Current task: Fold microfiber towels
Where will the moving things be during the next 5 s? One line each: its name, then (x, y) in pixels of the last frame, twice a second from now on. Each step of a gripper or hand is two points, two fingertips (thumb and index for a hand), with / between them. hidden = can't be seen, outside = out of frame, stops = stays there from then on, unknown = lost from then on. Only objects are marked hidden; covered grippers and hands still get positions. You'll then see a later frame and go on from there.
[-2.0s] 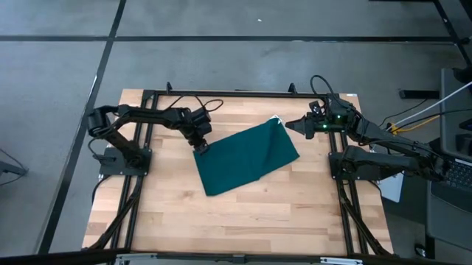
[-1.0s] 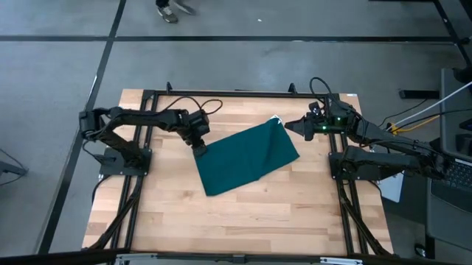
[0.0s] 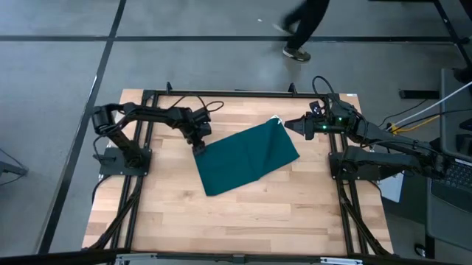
dark teal microfiber towel: (246, 157) (242, 157) (238, 158) stops
passerby's hand: outside outside outside outside outside outside outside (329, 11)/(333, 15) (265, 10)/(269, 14) outside outside
robot's left gripper: (204, 149)/(205, 152) (205, 153)/(205, 153) (204, 149)/(204, 149) (201, 153)/(201, 154) (209, 142)/(210, 144) (216, 160)/(216, 160) (219, 166)/(219, 166) (219, 165)/(219, 165) (216, 168)/(216, 168) (216, 171)/(216, 172) (217, 171)/(217, 171)
robot's right gripper: (284, 125)/(285, 123) (284, 125)/(285, 123) (284, 126)/(285, 124) (284, 125)/(285, 123) (282, 122)/(283, 120) (277, 132)/(280, 131) (264, 125)/(269, 122) (265, 128)/(271, 124) (262, 131)/(266, 128) stops

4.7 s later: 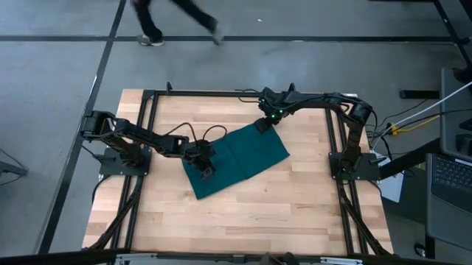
dark teal microfiber towel: (235, 158) (236, 158) (240, 156) (245, 152) (247, 150) (244, 140) (240, 132) (239, 132) (239, 136) (234, 153) (231, 160)
robot's left gripper: (217, 171)/(217, 171) (217, 171)/(217, 171) (216, 170)/(216, 170) (214, 171)/(214, 171) (219, 164)/(219, 164) (209, 157)/(209, 157) (233, 126)/(233, 126) (269, 141)/(269, 141) (263, 152)/(263, 152) (230, 190)/(230, 190) (223, 205)/(223, 205)
robot's right gripper: (262, 128)/(267, 124) (264, 128)/(264, 127) (272, 123)/(272, 123) (277, 122)/(278, 121) (290, 127)/(294, 124) (285, 142)/(288, 141) (275, 149)/(277, 148) (296, 128)/(297, 127) (304, 124)/(304, 123) (299, 132)/(300, 130) (288, 164)/(288, 161)

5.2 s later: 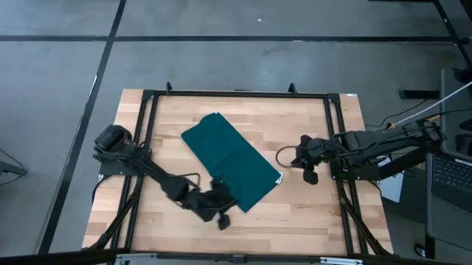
dark teal microfiber towel: (231, 160) (227, 166) (223, 172) (220, 177) (219, 178) (219, 178) (218, 179) (218, 180) (218, 183) (218, 183) (212, 191)
robot's left gripper: (240, 202)/(240, 202) (261, 193)/(261, 193) (235, 212)/(235, 212) (223, 219)/(223, 219) (217, 222)/(218, 224) (210, 228)/(211, 231) (208, 227)/(210, 231) (210, 226)/(211, 230) (209, 227)/(211, 231) (209, 230)/(209, 230) (206, 237)/(206, 243)
robot's right gripper: (292, 166)/(292, 164) (293, 180)/(292, 175) (294, 180)/(292, 176) (288, 188)/(285, 183) (268, 208)/(264, 203) (256, 214)/(251, 208) (257, 214)/(253, 207) (254, 218)/(250, 210) (247, 226)/(243, 218) (245, 221)/(245, 220) (246, 224)/(245, 221)

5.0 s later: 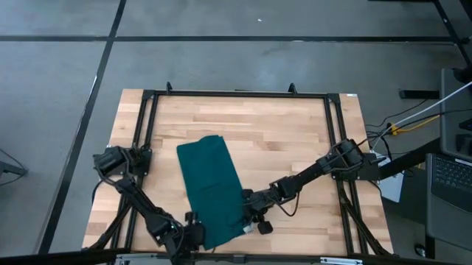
dark teal microfiber towel: (212, 191) (211, 191) (209, 192) (208, 192) (206, 188) (206, 183) (206, 184) (209, 185) (211, 185) (210, 177) (211, 172)
robot's left gripper: (206, 237)/(206, 243) (208, 232)/(209, 242) (210, 231)/(210, 232) (205, 232)/(205, 238) (208, 229)/(207, 234) (211, 223)/(212, 227) (211, 223)/(211, 223) (206, 226)/(206, 226) (214, 218)/(214, 218) (196, 200)/(196, 200) (193, 176)/(193, 176)
robot's right gripper: (246, 224)/(245, 221) (245, 223)/(243, 218) (244, 221)/(243, 219) (242, 219)/(240, 215) (236, 205)/(235, 200) (236, 208)/(235, 203) (237, 209)/(236, 206) (243, 218)/(243, 218) (237, 203)/(237, 203) (232, 177)/(232, 177) (230, 159)/(230, 159)

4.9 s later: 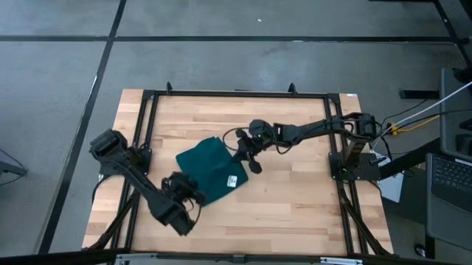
dark teal microfiber towel: (211, 172) (209, 169) (205, 165) (202, 163) (201, 163) (201, 163) (201, 163) (201, 163) (212, 166) (220, 169) (227, 172)
robot's left gripper: (196, 181)/(196, 181) (186, 167)/(186, 167) (181, 161)/(181, 161) (180, 148)/(180, 148) (169, 153)/(169, 153) (181, 160)/(181, 160) (169, 163)/(169, 164) (210, 168)/(210, 168) (237, 173)/(237, 173) (242, 166)/(242, 166) (242, 177)/(242, 177)
robot's right gripper: (231, 162)/(231, 162) (226, 149)/(226, 149) (224, 137)/(223, 136) (224, 148)/(222, 142) (224, 156)/(223, 154) (219, 139)/(218, 134) (246, 153)/(242, 150) (260, 164)/(258, 161) (276, 165)/(274, 163) (283, 163)/(281, 161) (287, 160)/(285, 157)

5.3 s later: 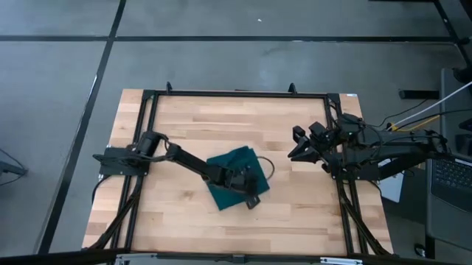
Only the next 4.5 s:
dark teal microfiber towel: (237, 177) (237, 177) (237, 177) (238, 176) (238, 170) (238, 170) (238, 170) (234, 163) stops
robot's left gripper: (257, 189)/(257, 189) (221, 171)/(221, 171) (213, 189)/(213, 189) (217, 186)/(217, 186) (222, 156)/(222, 156) (238, 164)/(238, 164) (235, 167)/(235, 167) (234, 147)/(234, 147) (241, 143)/(241, 143) (244, 146)/(244, 146)
robot's right gripper: (291, 160)/(288, 156) (280, 165)/(279, 162) (267, 165)/(265, 160) (267, 165)/(265, 162) (268, 169)/(267, 167) (268, 173)/(267, 171) (268, 173)/(268, 173) (269, 176)/(268, 175) stops

